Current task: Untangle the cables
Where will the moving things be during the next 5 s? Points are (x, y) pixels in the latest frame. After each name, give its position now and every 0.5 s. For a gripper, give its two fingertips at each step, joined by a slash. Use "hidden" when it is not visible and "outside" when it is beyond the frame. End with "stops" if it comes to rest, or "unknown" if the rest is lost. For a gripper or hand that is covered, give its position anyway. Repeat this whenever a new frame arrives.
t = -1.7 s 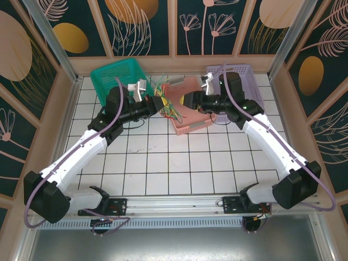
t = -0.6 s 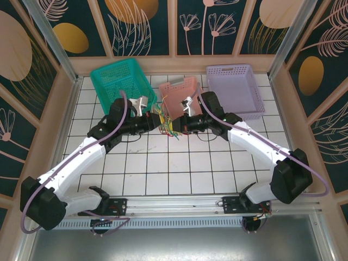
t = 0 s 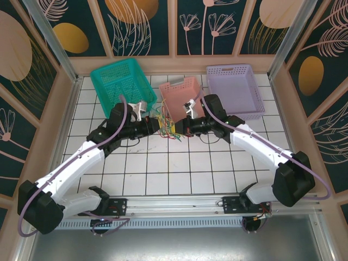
long red cable: (170, 127) (170, 126) (168, 128) (165, 130) (165, 131) (164, 132) (164, 132) (164, 133) (166, 139) (170, 148) (174, 148)
thin yellow cable: (165, 121) (166, 123) (164, 126) (162, 130) (161, 131) (161, 132) (161, 132) (162, 133) (164, 138) (169, 145) (172, 145)
tangled multicoloured cable bundle: (167, 124) (168, 127) (167, 130) (165, 132) (165, 134) (164, 134) (164, 134) (164, 135) (167, 140) (171, 146) (174, 146)
robot's left gripper: (158, 124)/(160, 124) (146, 103)/(150, 100) (157, 113)/(163, 107) (155, 113)/(159, 108) (154, 117)/(158, 113) (151, 120)/(156, 115) (149, 121)/(154, 116) (153, 121)/(154, 119) (151, 125)/(151, 124) (145, 132)/(146, 132) (142, 132)/(142, 131)
robot's right gripper: (173, 130)/(173, 130) (175, 134)/(176, 134) (172, 136)/(173, 136) (169, 137)/(170, 137) (171, 137)/(172, 137) (172, 137)/(173, 137) (170, 137)/(171, 137) (170, 138)/(171, 137) (172, 141)/(173, 141) (177, 150)/(178, 151) (181, 149)/(182, 149)

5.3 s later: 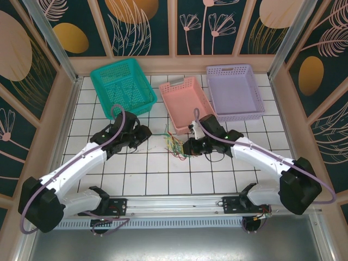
long red cable: (176, 148) (172, 150) (168, 151) (165, 148) (165, 146) (166, 145) (163, 146) (158, 149) (154, 151) (160, 141) (169, 132)
thin yellow cable: (174, 145) (170, 147) (165, 148) (165, 147) (165, 145) (166, 144) (173, 145) (185, 145) (196, 146) (208, 145) (207, 145)
tangled multicoloured cable bundle: (176, 146) (172, 148) (168, 150) (167, 149) (168, 147) (168, 146) (175, 146) (185, 146) (196, 146) (208, 144) (209, 144)
robot's left gripper: (146, 135)/(149, 132) (146, 128)/(153, 118) (156, 144)/(159, 140) (155, 142)/(156, 142) (156, 138)/(156, 138) (156, 138)/(157, 137) (157, 137)/(157, 137) (152, 137)/(153, 136) (140, 142)/(141, 142) (148, 130)/(148, 129) (159, 121)/(159, 120)
robot's right gripper: (183, 151)/(184, 151) (179, 149)/(180, 149) (172, 152)/(173, 152) (186, 130)/(192, 134) (189, 148)/(190, 154) (180, 146)/(181, 150) (178, 147)/(178, 148) (202, 135)/(202, 135) (212, 143)/(212, 143) (222, 128)/(227, 134) (178, 127)/(187, 129)

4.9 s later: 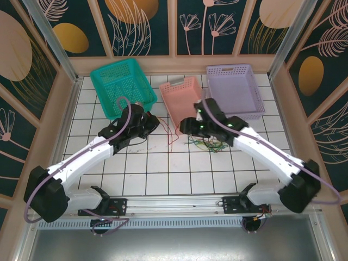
long red cable: (168, 132) (173, 128) (178, 119) (180, 116) (188, 110) (190, 111) (184, 115) (197, 106) (200, 97) (194, 97) (193, 97)
robot's left gripper: (158, 121)/(158, 121) (161, 120)/(161, 119) (157, 101)/(157, 100) (164, 93)/(164, 92) (176, 85)/(176, 85) (180, 87)/(180, 87) (183, 102)/(183, 102) (186, 122)/(186, 122) (179, 109)/(186, 110) (181, 65)/(196, 68) (186, 73)/(194, 78)
robot's right gripper: (183, 127)/(192, 128) (185, 123)/(185, 123) (198, 140)/(198, 140) (197, 135)/(198, 140) (209, 85)/(217, 89) (191, 101)/(194, 101) (202, 83)/(203, 83) (216, 68)/(217, 67) (214, 65)/(214, 65) (209, 63)/(209, 63) (207, 68)/(207, 68)

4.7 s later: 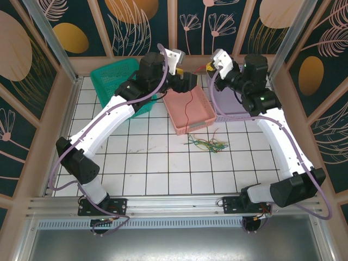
long red cable: (191, 98) (195, 96) (196, 96) (192, 100) (195, 105) (196, 102) (194, 101) (191, 104) (169, 86) (146, 67) (124, 49)
robot's left gripper: (182, 71)/(196, 76) (189, 77)/(193, 79) (181, 80)/(191, 86) (180, 78)/(192, 92) (190, 83)/(190, 83) (186, 78)/(186, 78) (184, 78)/(185, 78) (183, 84)/(183, 84) (183, 87)/(183, 87) (169, 85)/(170, 85) (111, 41)/(112, 41)
robot's right gripper: (207, 66)/(208, 66) (207, 68)/(207, 68) (206, 70)/(206, 69) (201, 74)/(201, 74) (200, 74)/(200, 74) (204, 65)/(215, 56) (190, 60)/(189, 74) (192, 60)/(192, 61) (188, 50)/(188, 51) (198, 34)/(209, 41) (213, 52)/(226, 59)

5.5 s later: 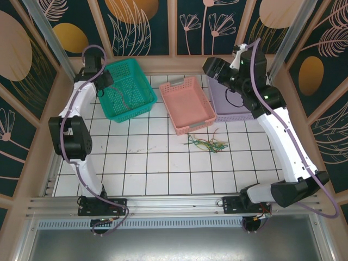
thin yellow cable: (207, 145) (207, 145) (207, 145) (207, 145) (207, 145) (207, 145) (209, 146) (198, 147) (183, 150) (175, 149) (168, 147)
tangled multicoloured cable bundle: (209, 144) (209, 144) (209, 144) (209, 144) (209, 144) (210, 145) (212, 145) (201, 144) (187, 145) (184, 143) (186, 140)
robot's left gripper: (104, 81)/(105, 81) (105, 88)/(118, 83) (117, 67)/(128, 61) (179, 129)/(187, 128) (191, 139)/(198, 139) (196, 145)/(205, 147) (201, 141)/(210, 142) (187, 143)/(200, 137) (173, 160)/(181, 145) (166, 158)/(168, 152) (149, 150)/(149, 150)
robot's right gripper: (206, 63)/(218, 69) (204, 66)/(216, 73) (220, 101)/(226, 106) (226, 140)/(231, 148) (230, 144)/(232, 152) (228, 140)/(228, 146) (223, 146)/(223, 147) (215, 139)/(216, 140) (198, 141)/(199, 141) (190, 140)/(190, 140) (205, 136)/(205, 136)

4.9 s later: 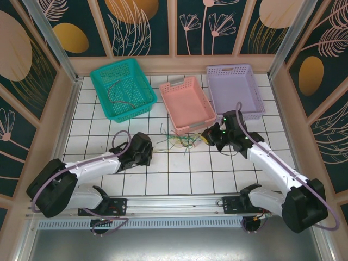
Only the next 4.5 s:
thin yellow cable: (170, 148) (164, 145) (158, 142) (152, 139) (170, 113) (181, 99) (186, 93) (191, 87) (183, 81) (186, 90)
tangled multicoloured cable bundle: (183, 140) (194, 141) (206, 142) (217, 143) stops
robot's left gripper: (151, 151)/(152, 151) (137, 152)/(137, 151) (122, 141)/(123, 140) (129, 124)/(129, 123) (158, 98)/(159, 98) (171, 71)/(171, 71) (172, 67)/(173, 66) (173, 68)/(173, 68) (166, 53)/(167, 53) (183, 58)/(183, 58)
robot's right gripper: (201, 136)/(201, 136) (220, 135)/(220, 135) (239, 134)/(239, 134) (238, 132)/(241, 138) (215, 107)/(225, 112) (203, 117)/(206, 126) (199, 103)/(197, 113) (199, 102)/(198, 106) (191, 105)/(191, 105) (188, 132)/(189, 132)

